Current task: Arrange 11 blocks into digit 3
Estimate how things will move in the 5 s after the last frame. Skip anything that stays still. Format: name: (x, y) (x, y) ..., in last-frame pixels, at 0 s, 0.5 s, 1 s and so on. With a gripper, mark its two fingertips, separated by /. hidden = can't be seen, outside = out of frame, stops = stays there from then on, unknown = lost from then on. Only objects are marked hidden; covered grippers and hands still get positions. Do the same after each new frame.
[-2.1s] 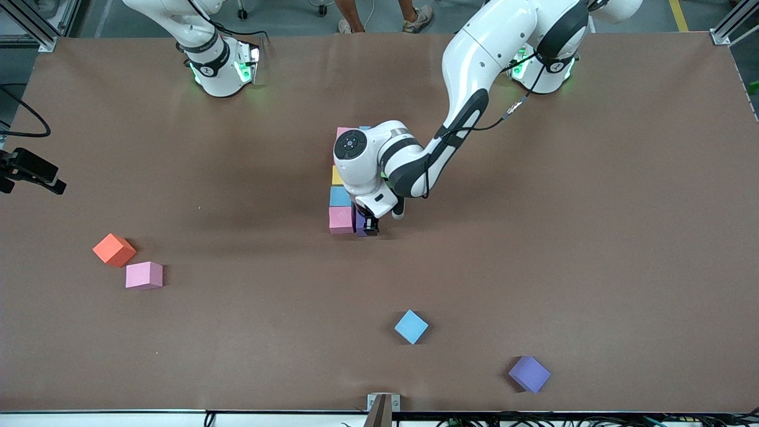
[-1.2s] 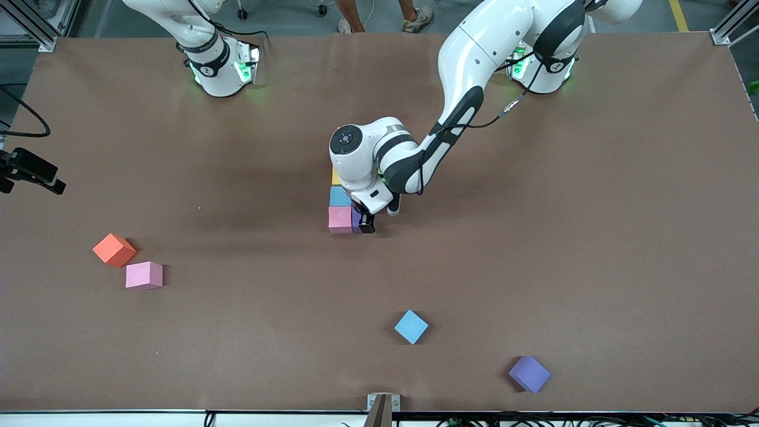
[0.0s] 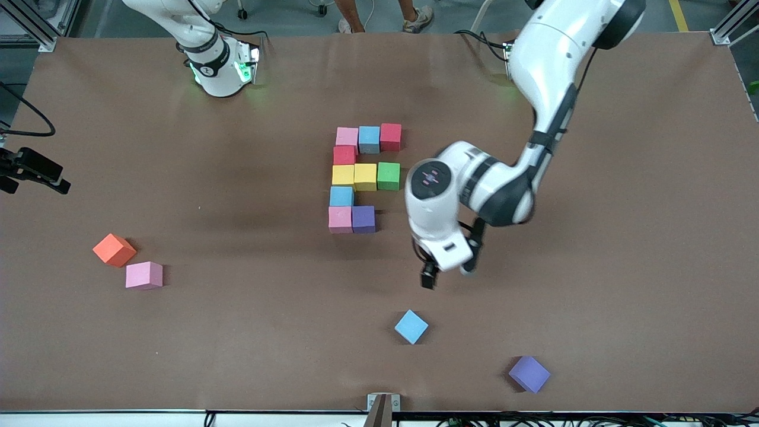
robot's left gripper: (431, 283)/(440, 250) (508, 327)/(520, 294) (529, 349)/(548, 323) (527, 360)/(548, 339) (533, 374)/(552, 353) (536, 382)/(554, 362) (525, 379)/(543, 360) (499, 370)/(522, 352) (521, 379)/(543, 360) (535, 384)/(556, 364) (534, 382)/(547, 368)
robot's right gripper: (18, 189)/(66, 190) (18, 189)/(66, 190) (18, 189)/(66, 190) (19, 190)/(67, 190) (19, 190)/(67, 190) (21, 191)/(69, 191) (21, 191)/(69, 191) (20, 191)/(69, 192) (21, 192)/(69, 192) (27, 192)/(75, 191) (34, 192)/(82, 191)

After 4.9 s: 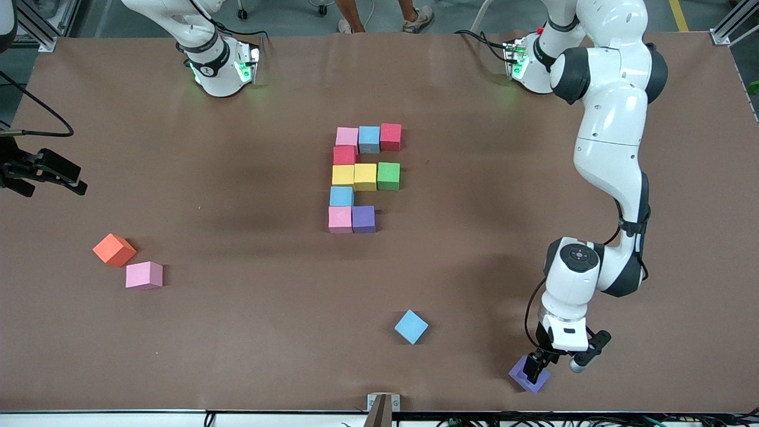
robot's left gripper: (533, 383)/(552, 364) (539, 378)/(540, 377) (548, 386)/(548, 386) (546, 386)/(555, 376) (525, 375)/(553, 359) (517, 366)/(548, 355) (517, 372)/(548, 361) (518, 381)/(546, 366) (529, 385)/(552, 366) (530, 387)/(549, 366) (526, 388)/(544, 367)

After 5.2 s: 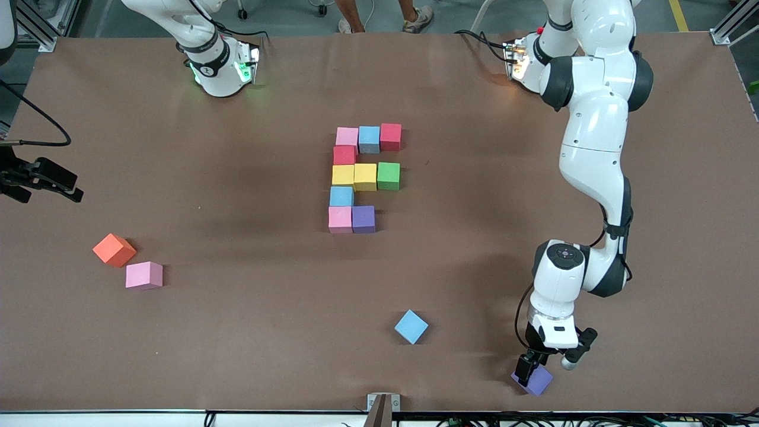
purple block: (533, 377) (534, 379) (539, 380) (521, 348) (491, 307) (460, 271) (427, 240) (404, 221) (396, 223) (391, 222) (390, 222)
robot's left gripper: (524, 386)/(541, 366) (528, 384)/(534, 377) (537, 385)/(542, 378) (518, 355)/(521, 346) (486, 310)/(488, 302) (461, 272)/(462, 265) (424, 244)/(424, 238) (401, 226)/(402, 219) (393, 227)/(394, 221) (389, 226)/(390, 220) (386, 227)/(387, 221)
robot's right gripper: (31, 199)/(79, 198) (31, 199)/(79, 198) (31, 199)/(80, 198) (27, 198)/(76, 198) (21, 197)/(69, 198) (17, 197)/(65, 198) (7, 195)/(54, 198) stops

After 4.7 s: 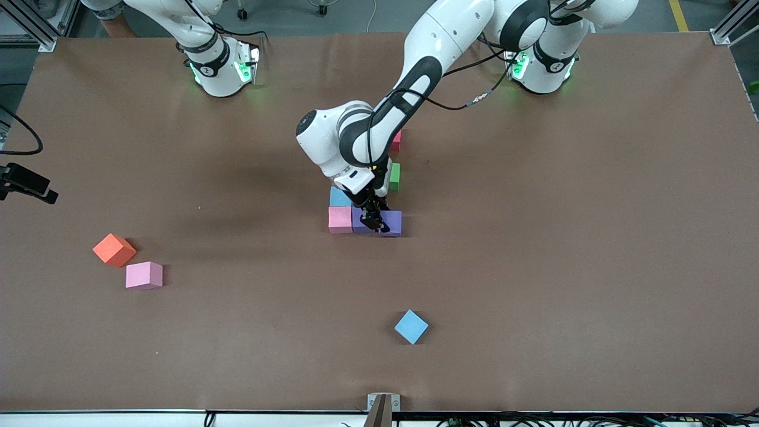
robot's left gripper: (387, 226)/(388, 221) (386, 227)/(387, 222) (384, 228)/(385, 223) (382, 227)/(383, 222) (381, 226)/(382, 219) (378, 232)/(382, 209) (381, 236)/(383, 210) (429, 272)/(429, 238) (496, 298)/(501, 259) (580, 300)/(596, 261) (618, 247)/(652, 220)
robot's right gripper: (7, 196)/(54, 199) (7, 196)/(54, 199) (7, 196)/(54, 199) (8, 196)/(54, 199) (7, 195)/(53, 199) (5, 195)/(51, 199) (6, 195)/(52, 199) (9, 193)/(55, 196) (19, 195)/(66, 196) (26, 198)/(74, 197) (25, 198)/(73, 197)

